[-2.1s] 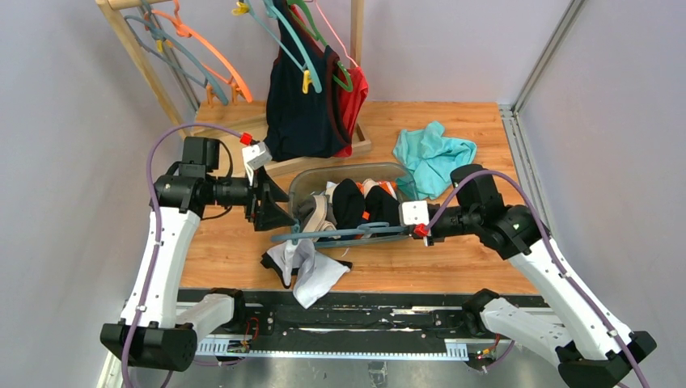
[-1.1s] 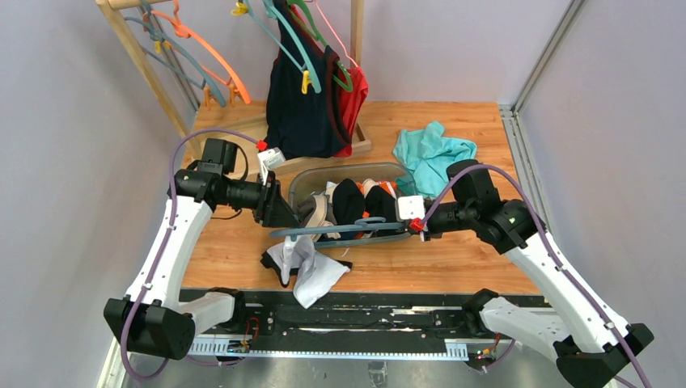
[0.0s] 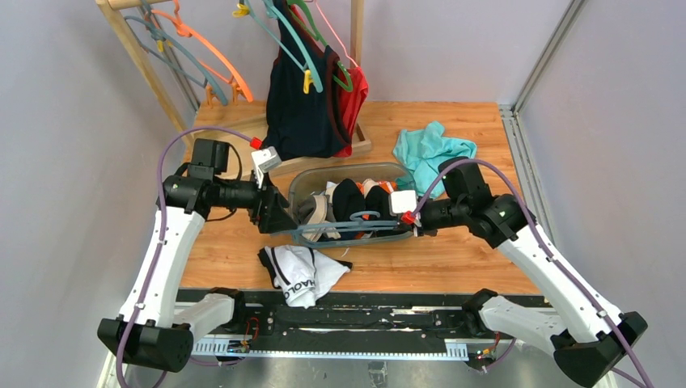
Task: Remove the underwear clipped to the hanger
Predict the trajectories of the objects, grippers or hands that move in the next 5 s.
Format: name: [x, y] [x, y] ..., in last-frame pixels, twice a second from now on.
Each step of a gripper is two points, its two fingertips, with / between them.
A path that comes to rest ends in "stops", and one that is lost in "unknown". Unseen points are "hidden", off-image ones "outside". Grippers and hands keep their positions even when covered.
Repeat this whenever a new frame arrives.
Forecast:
blue-grey clip hanger: [341, 225] [339, 220] [338, 221] [336, 221] [314, 198] [278, 157] [242, 128] [210, 128] [235, 127] [220, 94] [206, 54]
robot's left gripper: [289, 206]/[298, 225] [287, 202]/[294, 231] [287, 210]/[291, 236] [291, 226]/[291, 230] [280, 223]/[281, 227] [238, 190]/[242, 193] [209, 171]/[213, 173] [181, 184]/[186, 185] [206, 176]/[211, 178] [199, 143]/[204, 144] [174, 104]/[179, 106]
robot's right gripper: [394, 226]/[393, 223] [388, 223]/[388, 220] [383, 225]/[382, 221] [382, 226]/[381, 223] [383, 227]/[383, 206] [389, 211]/[394, 190] stops

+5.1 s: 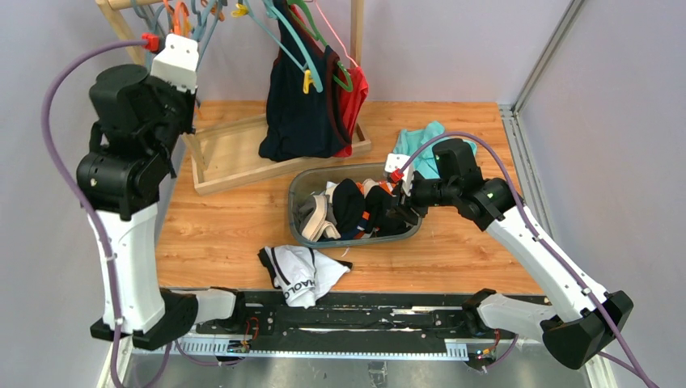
blue-grey clip hanger: [204, 43] [205, 38] [205, 41] [211, 45] [218, 45] [224, 46] [226, 51] stops
robot's left gripper: [176, 95]/[182, 96] [176, 76]/[181, 77] [188, 65]/[193, 66] [199, 68]/[203, 68] [194, 74]/[211, 77] [183, 94]/[220, 102] [224, 158]/[256, 181] [260, 219]/[273, 247] [267, 239]/[274, 267] [272, 248]/[276, 267] [271, 255]/[272, 256]

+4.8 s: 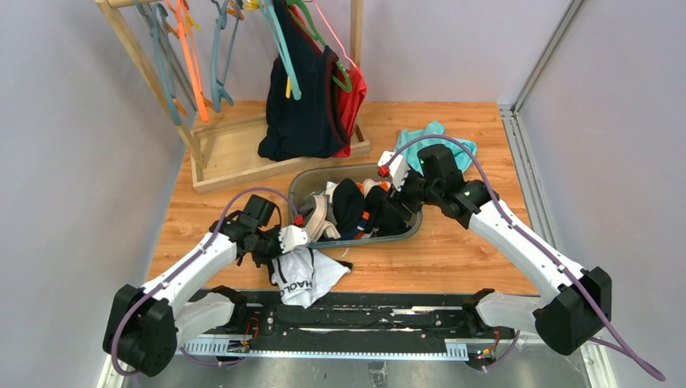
white underwear with black trim: [307, 274] [308, 261] [313, 231] [333, 205] [337, 208] [337, 209] [350, 189] [379, 170] [386, 185] [380, 202] [382, 194]
robot's left gripper: [273, 257]/[273, 258] [277, 242]/[277, 244] [297, 205]/[298, 207] [319, 175]/[320, 176] [333, 182]/[334, 183] [336, 189]/[337, 191] [300, 153]/[319, 179] [276, 143]/[305, 169] [271, 142]/[302, 169] [270, 142]/[300, 169] [260, 143]/[293, 168]
robot's right gripper: [388, 207]/[398, 188] [386, 209]/[395, 190] [372, 220]/[376, 199] [358, 212]/[358, 189] [344, 220]/[342, 199] [342, 206]/[342, 204] [360, 187]/[360, 185] [389, 166]/[390, 165] [388, 187]/[389, 186] [371, 211]/[372, 209] [373, 204]/[380, 191]

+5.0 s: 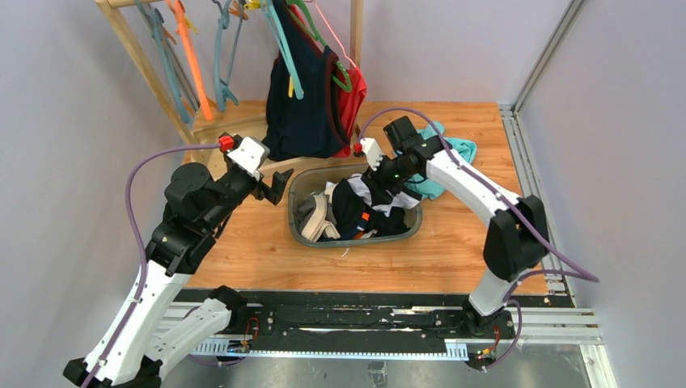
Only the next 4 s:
robot's left gripper: [259, 143]/[292, 167] [241, 146]/[277, 163] [227, 163]/[262, 173] [234, 177]/[266, 185] [224, 170]/[258, 178] [217, 170]/[254, 179] [211, 169]/[249, 179] stops
robot's right gripper: [373, 203]/[380, 190] [396, 182]/[406, 169] [430, 170]/[448, 162] [449, 188]/[471, 179] [452, 191]/[475, 182] [456, 189]/[480, 179] [462, 187]/[488, 178] stops

